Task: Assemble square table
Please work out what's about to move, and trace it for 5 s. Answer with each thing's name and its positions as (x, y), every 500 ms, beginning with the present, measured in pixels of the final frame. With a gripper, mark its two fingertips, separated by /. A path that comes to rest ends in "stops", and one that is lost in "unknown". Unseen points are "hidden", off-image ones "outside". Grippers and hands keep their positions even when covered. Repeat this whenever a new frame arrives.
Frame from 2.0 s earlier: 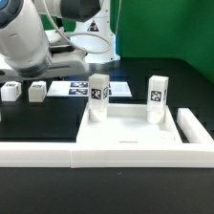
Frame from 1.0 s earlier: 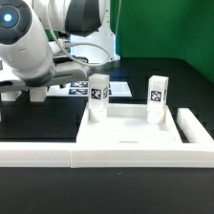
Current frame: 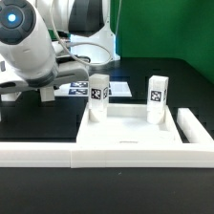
white table leg: (47, 91) (44, 52) (51, 40) (87, 14) (97, 13) (98, 14) (109, 17) (134, 23) (149, 40) (160, 75) (167, 96)
gripper: (40, 90)/(52, 88) (37, 48)/(50, 45) (39, 45)/(53, 42) (89, 1)/outside (88, 8)/(104, 7) (88, 8)/(104, 7) (89, 8)/(105, 8) (139, 22)/(158, 21) (134, 36)/(152, 36) (155, 74)/(173, 73) (157, 88)/(175, 87)

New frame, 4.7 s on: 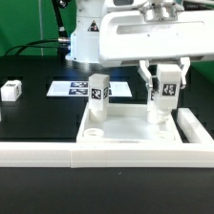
white table leg: (167, 92) (168, 98) (169, 104) (170, 110) (170, 114) stops
white table leg: (157, 95) (157, 95) (157, 95) (157, 95) (155, 95) (153, 95) stops
gripper: (157, 87)/(175, 86) (157, 91)/(174, 90) (163, 103)/(181, 102) (159, 108)/(177, 107) (160, 113)/(177, 112) (156, 114)/(181, 112) (149, 114)/(188, 111) (148, 114)/(187, 111) (148, 100)/(190, 97) (150, 104)/(191, 100) (149, 112)/(189, 109)

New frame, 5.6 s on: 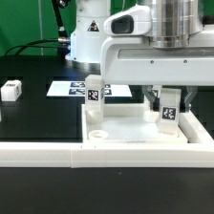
white table leg: (169, 114) (179, 114) (184, 115) (186, 115) (185, 116) (187, 115) (189, 115) (189, 114) (191, 115) (187, 115) (186, 115)
white square tabletop: (129, 127) (140, 127) (145, 127) stops
white table leg: (95, 95) (105, 95) (110, 95) stops
white table leg: (153, 94) (163, 95) (168, 96) stops
gripper: (160, 110)/(180, 111) (171, 110)/(187, 114) (174, 110)/(181, 114) (185, 108)/(212, 110) (180, 111)/outside (179, 112)/outside (177, 112)/outside (176, 104)/outside (185, 103)/(207, 104) (197, 103)/(198, 104) (193, 104)/(199, 104)

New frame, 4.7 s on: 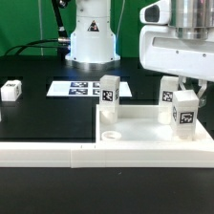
gripper: (196, 104)/(196, 104) (187, 99)/(204, 100) (173, 99)/(212, 96) (167, 101)/(204, 95) (167, 109)/(204, 103) (176, 109)/(198, 105) (176, 107)/(196, 107) (177, 107)/(194, 109) (185, 106)/(193, 111) (190, 109)/(195, 115) (175, 105)/outside

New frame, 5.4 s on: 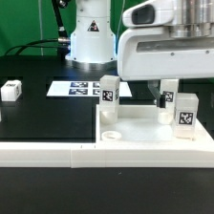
gripper: (167, 107)/(212, 107) (173, 112)/(206, 110) (178, 111)/(198, 113) (180, 109)/(191, 115) (184, 109)/(189, 116) (173, 110)/(202, 121) (166, 111)/(208, 116) (168, 113)/(203, 114) (176, 112)/(195, 115) (182, 110)/(191, 116) (187, 110)/(188, 118)

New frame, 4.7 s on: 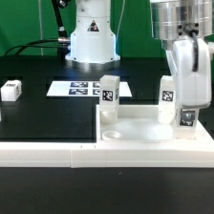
white table leg: (186, 118) (185, 118) (185, 118) (185, 118) (185, 118) (184, 118) (185, 118) (183, 118) (180, 118) (178, 118) (178, 118)
white square tabletop: (145, 127) (145, 127) (145, 127) (145, 127) (145, 127) (145, 127) (145, 126) (143, 126) (142, 126) (140, 126) (140, 126)
gripper: (186, 110)/(189, 117) (185, 109)/(189, 120) (177, 110)/(204, 121) (163, 115)/(207, 117) (171, 117)/(200, 117) (176, 116)/(194, 118) (182, 114)/(185, 121) (184, 114)/(182, 121) (181, 114)/(177, 121) (183, 111)/(175, 125) (183, 111)/(175, 125)

